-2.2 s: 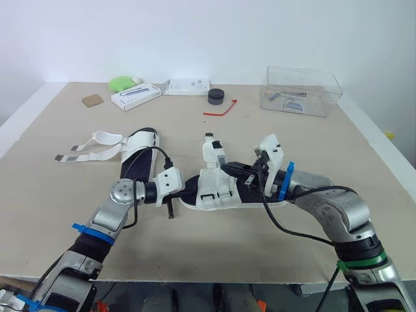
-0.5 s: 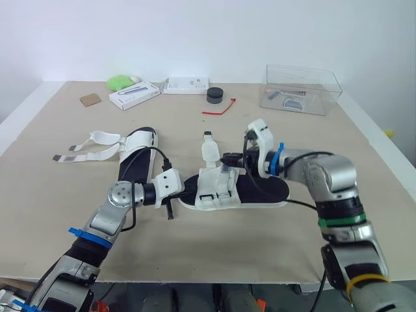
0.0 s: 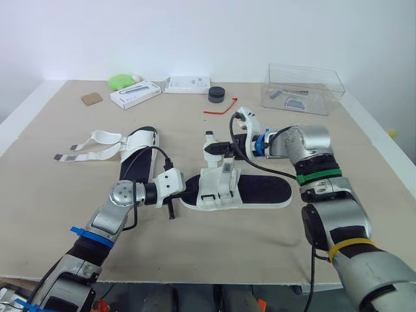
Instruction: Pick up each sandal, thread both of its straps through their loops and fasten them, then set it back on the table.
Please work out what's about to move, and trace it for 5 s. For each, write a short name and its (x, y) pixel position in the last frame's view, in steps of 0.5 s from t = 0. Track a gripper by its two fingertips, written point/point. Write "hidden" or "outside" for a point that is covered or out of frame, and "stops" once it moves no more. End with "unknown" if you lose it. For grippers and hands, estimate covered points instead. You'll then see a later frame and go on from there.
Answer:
right gripper: (204, 150)/(209, 148) (185, 140)/(194, 142) (183, 125)/(195, 135) (186, 120)/(195, 128) (190, 143)/(194, 146) (191, 179)/(197, 186) (208, 173)/(213, 191) (225, 188)/(225, 198) (213, 232)/(220, 217) (208, 226)/(213, 219) (204, 186)/(207, 186)

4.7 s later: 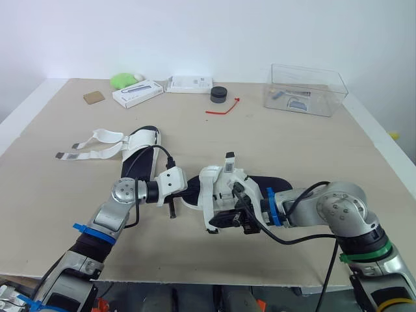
right gripper: (209, 222)/(212, 219) (201, 162)/(204, 164) (207, 180)/(210, 180) (207, 182)/(210, 182) (208, 185)/(211, 184) (208, 188)/(211, 187) (206, 192)/(211, 190) (203, 193)/(209, 190) (204, 177)/(209, 175) (208, 181)/(212, 180) (207, 183)/(211, 181)

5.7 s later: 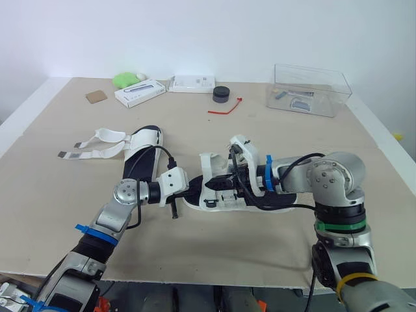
right gripper: (205, 185)/(209, 183) (211, 204)/(215, 195) (216, 223)/(221, 207) (213, 227)/(222, 207) (209, 222)/(220, 203) (205, 220)/(217, 203) (206, 220)/(219, 204) (208, 219)/(221, 205) (208, 211)/(216, 204) (210, 211)/(215, 209) (217, 229)/(223, 222)

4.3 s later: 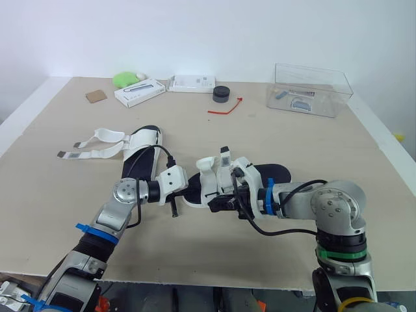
right gripper: (207, 204)/(212, 203) (214, 222)/(220, 217) (222, 240)/(227, 231) (221, 196)/(229, 224) (215, 200)/(230, 224) (208, 210)/(218, 222) (204, 194)/(208, 197) (205, 167)/(208, 167) (199, 162)/(207, 151) (195, 161)/(203, 152) (207, 169)/(209, 163)

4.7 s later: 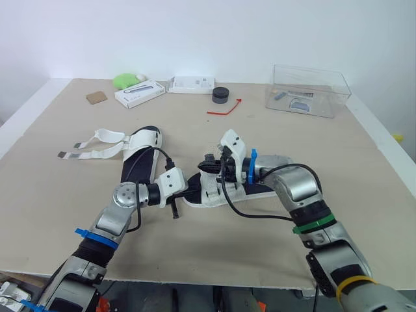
black sandal with white straps: (233, 181) (231, 181) (229, 181) (229, 187) (229, 192) (244, 181) (259, 170) (267, 163) stops
black sandal with white straps: (135, 161) (135, 161) (135, 161) (135, 161) (135, 161) (135, 161) (135, 161) (135, 161) (135, 161) (132, 160) (141, 170)
left gripper: (198, 190)/(197, 194) (196, 192)/(194, 191) (194, 195)/(191, 189) (191, 200)/(186, 182) (188, 205)/(180, 175) (196, 197)/(184, 169) (203, 190)/(188, 163) (204, 181)/(185, 157) (183, 162)/(152, 150) (164, 155)/(129, 150) (166, 172)/(137, 163)
right gripper: (198, 166)/(201, 164) (213, 170)/(214, 162) (229, 174)/(227, 161) (227, 175)/(227, 166) (224, 175)/(226, 171) (243, 167)/(246, 163) (261, 159)/(266, 154) (259, 173)/(269, 158) (220, 179)/(228, 152) (201, 171)/(205, 143) (203, 173)/(207, 146)

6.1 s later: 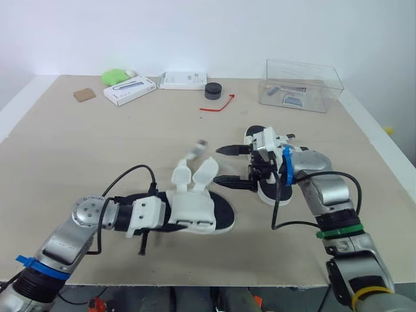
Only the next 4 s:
left gripper: (188, 227)/(177, 201) (187, 228)/(176, 203) (187, 229)/(176, 204) (191, 227)/(178, 202) (193, 227)/(182, 202) (184, 244)/(176, 209) (182, 231)/(174, 209) (176, 197)/(170, 191) (178, 164)/(170, 172)
right gripper: (213, 179)/(216, 151) (214, 182)/(217, 153) (216, 185)/(219, 156) (215, 186)/(218, 156) (216, 187)/(218, 157) (233, 199)/(235, 171) (223, 203)/(226, 195) (218, 205)/(220, 208) (219, 204)/(220, 207)

